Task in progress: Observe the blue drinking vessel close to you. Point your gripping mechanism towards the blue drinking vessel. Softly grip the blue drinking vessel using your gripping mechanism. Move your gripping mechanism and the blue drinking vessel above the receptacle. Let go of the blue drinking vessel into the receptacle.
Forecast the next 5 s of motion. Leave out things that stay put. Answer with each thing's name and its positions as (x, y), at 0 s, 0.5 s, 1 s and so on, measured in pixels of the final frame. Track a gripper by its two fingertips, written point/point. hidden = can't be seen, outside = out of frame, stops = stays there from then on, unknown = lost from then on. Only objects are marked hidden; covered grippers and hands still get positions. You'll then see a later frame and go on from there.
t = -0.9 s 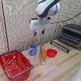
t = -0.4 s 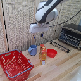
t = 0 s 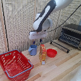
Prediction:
blue mug: (33, 50) (33, 50) (33, 50) (33, 47) (33, 44) (32, 37) (27, 30) (20, 32) (12, 40) (14, 56) (16, 64)
gripper: (40, 42)/(35, 43) (41, 48)/(35, 49) (41, 49)/(35, 50) (38, 49)/(37, 49) (37, 44)/(37, 44) (37, 36)/(36, 36) (32, 28)/(31, 28) (24, 26)/(23, 26) (18, 35)/(18, 35) (19, 53)/(18, 53) (24, 60)/(23, 60)

